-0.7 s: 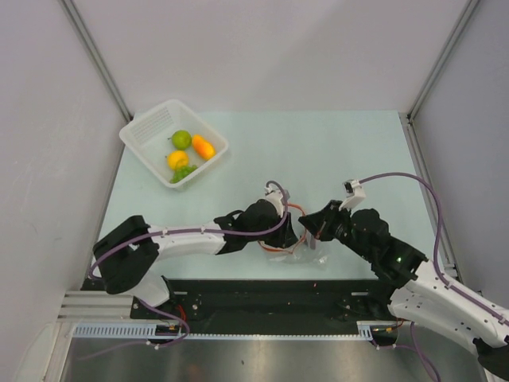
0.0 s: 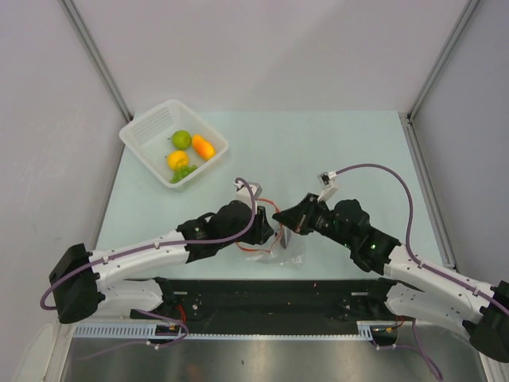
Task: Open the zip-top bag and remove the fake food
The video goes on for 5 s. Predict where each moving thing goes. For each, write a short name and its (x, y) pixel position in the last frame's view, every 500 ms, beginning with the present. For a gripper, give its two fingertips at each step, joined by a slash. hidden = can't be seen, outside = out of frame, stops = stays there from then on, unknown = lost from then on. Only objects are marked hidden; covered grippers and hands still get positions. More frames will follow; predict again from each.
clear zip-top bag with orange zipper: (271, 236) (262, 242) (262, 247) (263, 250) (265, 251) (267, 250) (273, 241) (269, 236) (274, 224) (288, 221) (302, 218)
robot's left gripper: (264, 229)/(272, 231) (263, 232)/(273, 235) (258, 239)/(274, 245) (253, 247)/(269, 253) (259, 248)/(274, 254) (263, 247)/(275, 252) (272, 235)/(283, 241) (276, 222)/(288, 228) (294, 221)/(302, 225) (300, 227)/(304, 236) (214, 154)/(223, 149)
robot's right gripper: (274, 215)/(274, 215) (275, 220)/(275, 220) (286, 225)/(286, 225) (285, 228)/(285, 228) (284, 231)/(284, 231) (286, 233)/(286, 233) (298, 229)/(298, 229) (290, 235)/(290, 235) (302, 229)/(302, 229) (312, 226)/(312, 226) (336, 219)/(336, 219)

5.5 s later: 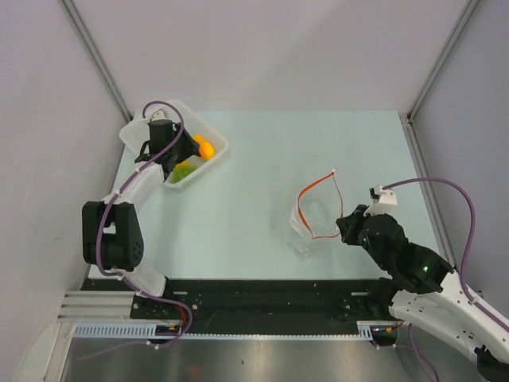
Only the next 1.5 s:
clear zip-top bag with orange zipper: (315, 216) (320, 214) (338, 217) (334, 217)
robot's left gripper: (187, 153)/(198, 145) (184, 151)/(204, 139) (244, 180)/(264, 180) (248, 215)/(264, 221)
robot's right gripper: (338, 220)/(338, 220) (341, 215)/(341, 215) (345, 199)/(349, 199) (310, 196)/(333, 197)

